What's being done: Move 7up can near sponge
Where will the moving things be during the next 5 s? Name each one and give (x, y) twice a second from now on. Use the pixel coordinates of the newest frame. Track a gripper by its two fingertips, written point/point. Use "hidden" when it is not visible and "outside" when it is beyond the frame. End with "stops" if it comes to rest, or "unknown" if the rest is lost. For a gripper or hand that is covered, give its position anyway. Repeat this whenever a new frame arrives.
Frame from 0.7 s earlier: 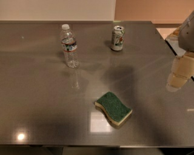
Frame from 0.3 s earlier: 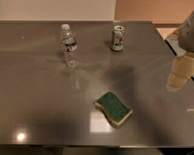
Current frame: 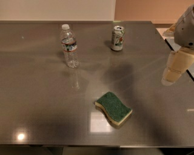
robot gripper with beige fingers: (166, 82)/(164, 34) (158, 71)/(159, 28) (151, 60)/(155, 23) (144, 51)/(151, 20) (137, 45)/(148, 17) (128, 45)/(139, 20) (121, 44)/(132, 22) (117, 42)/(127, 23) (116, 38)/(123, 26) (116, 36)/(121, 28) (119, 37)/(124, 29)

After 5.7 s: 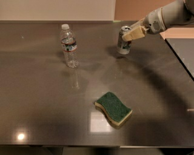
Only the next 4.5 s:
7up soda can: (125, 40) (130, 47) (133, 56) (133, 63) (134, 70) (133, 76) (132, 81) (131, 83) stops
robot gripper with beige fingers: (124, 38)/(129, 29) (130, 45)/(134, 35) (133, 54)/(136, 43) (133, 62)/(136, 49) (134, 70)/(137, 56) (133, 77)/(136, 61) (132, 82)/(135, 66) (132, 84)/(135, 68) (134, 91)/(138, 63) (136, 98)/(142, 58)

